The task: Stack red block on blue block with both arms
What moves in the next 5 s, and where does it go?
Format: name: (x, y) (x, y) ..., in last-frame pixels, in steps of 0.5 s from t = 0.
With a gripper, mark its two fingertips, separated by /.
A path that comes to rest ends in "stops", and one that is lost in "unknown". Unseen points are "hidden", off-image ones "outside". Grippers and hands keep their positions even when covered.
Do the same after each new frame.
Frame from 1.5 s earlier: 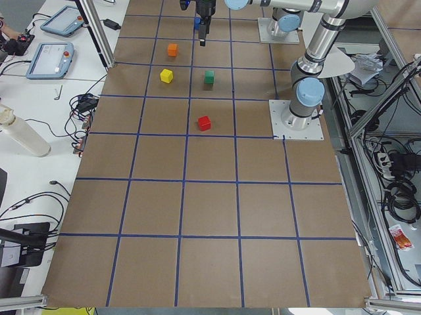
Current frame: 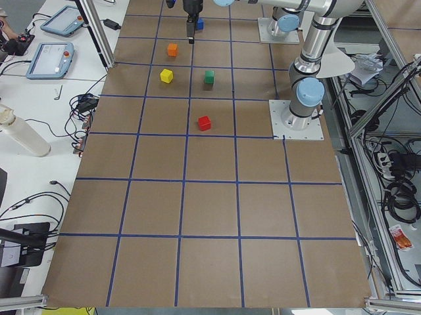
red block: (204, 123) (204, 123) (204, 123) (204, 123) (204, 123) (204, 123) (201, 119) (194, 94) (191, 79) (191, 72) (191, 65)
robot's left gripper: (191, 44)/(194, 32) (197, 65)/(198, 51) (201, 102)/(198, 87) (206, 119)/(202, 105) (208, 125)/(204, 111) (208, 129)/(205, 117) (204, 124)/(204, 117) (196, 99)/(197, 92) (194, 70)/(195, 64) stops

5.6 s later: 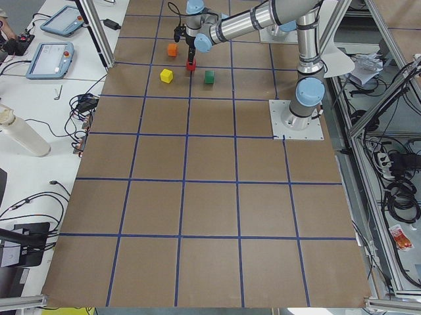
red block: (191, 64) (191, 64) (191, 64) (191, 64) (191, 64) (191, 64) (190, 56) (189, 42) (188, 30) hidden hidden
robot's left gripper: (191, 66)/(193, 54) (191, 58)/(195, 46) (198, 45)/(203, 35) (193, 49)/(197, 36) stops
robot's right gripper: outside outside (193, 22)/(195, 13) (190, 45)/(192, 36) (190, 60)/(192, 51) (191, 67)/(193, 58) (193, 69)/(194, 63) (191, 56)/(192, 51) (191, 25)/(192, 20) (196, 11)/(196, 7) (198, 14)/(197, 9)

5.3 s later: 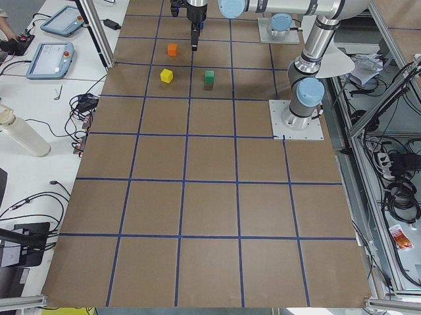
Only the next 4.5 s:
robot's right gripper: (199, 17)/(197, 12) (200, 18)/(198, 13) (201, 19)/(199, 14) (201, 20)/(200, 15) (201, 20)/(199, 15) (202, 16)/(199, 8) outside outside outside outside

